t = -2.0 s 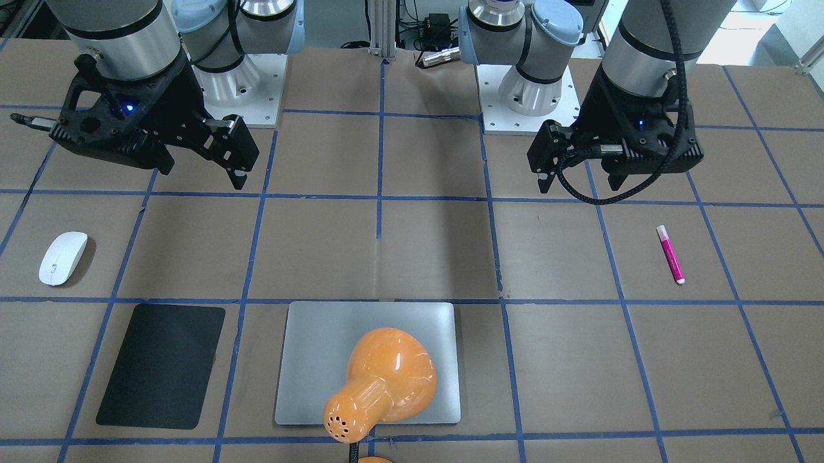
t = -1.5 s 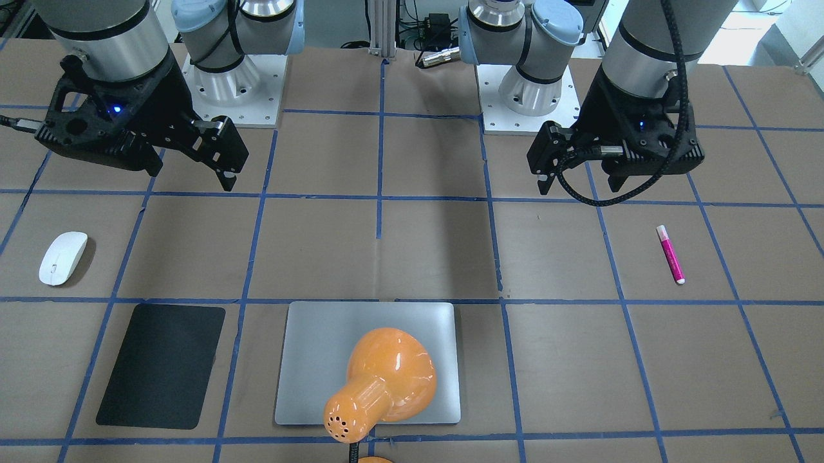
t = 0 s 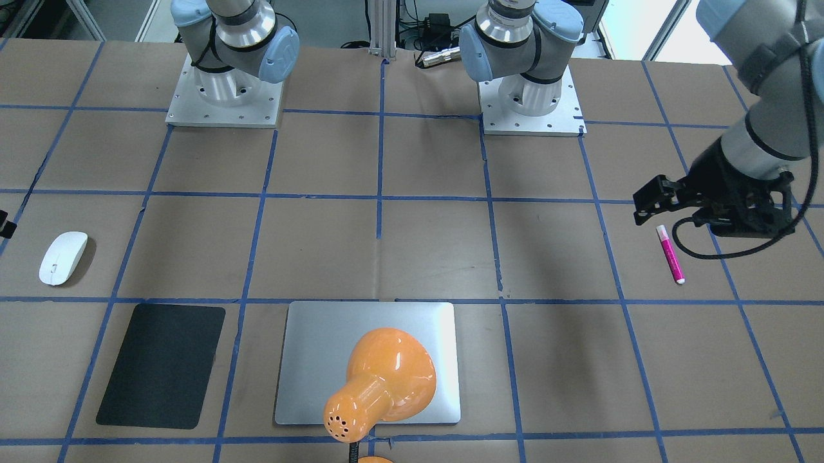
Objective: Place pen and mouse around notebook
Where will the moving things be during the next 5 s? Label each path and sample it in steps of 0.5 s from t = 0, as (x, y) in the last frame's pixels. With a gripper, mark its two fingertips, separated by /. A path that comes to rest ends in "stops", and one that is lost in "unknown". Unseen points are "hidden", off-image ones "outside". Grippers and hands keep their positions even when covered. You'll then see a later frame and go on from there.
white computer mouse: (63, 257) (63, 257) (63, 257) (63, 257) (60, 257) (59, 261) (75, 285) (95, 308) (124, 332) (152, 355) (161, 360)
pink pen with white cap: (671, 255) (671, 255) (671, 255) (671, 255) (671, 253) (666, 250) (623, 239) (571, 231) (496, 233) (420, 235) (391, 239)
robot's left gripper: (708, 225)/(658, 223) (722, 245)/(682, 243) (696, 251)/(657, 252) (686, 251)/(650, 257) (674, 256)/(660, 258) (674, 253)/(667, 254) (649, 241)/(642, 243) (569, 229)/(562, 233) (463, 220)/(459, 226) (416, 231)/(414, 238) (390, 234)/(388, 241)
robot's right gripper: (8, 240)/outside (52, 256)/(4, 247) (77, 253)/(33, 248) (89, 254)/(46, 249) (85, 256)/(49, 252) (77, 256)/(47, 252) (66, 271)/(31, 270) (130, 301)/(94, 300) (164, 338)/(130, 335) (181, 353)/(148, 350) (184, 349)/(136, 345)

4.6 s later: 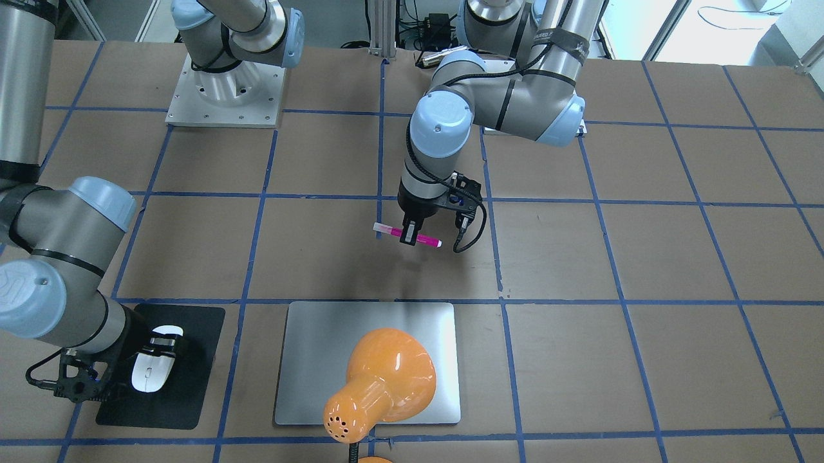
pink pen with white cap: (407, 235) (388, 240) (377, 242) (381, 241) (385, 239) stops
robot's left gripper: (411, 233)/(409, 240) (387, 235)/(385, 242) (379, 239)/(378, 246) (383, 237)/(381, 245) (400, 235)/(397, 248) (416, 226)/(400, 263) (494, 215)/(458, 245) (561, 193)/(510, 203) (566, 167)/(510, 164) (576, 156)/(518, 149) (581, 163)/(522, 156)
robot's right gripper: (181, 352)/(149, 350) (183, 348)/(133, 343) (165, 300)/(110, 295) (184, 223)/(123, 216) (228, 178)/(165, 168) (236, 178)/(171, 171) stops

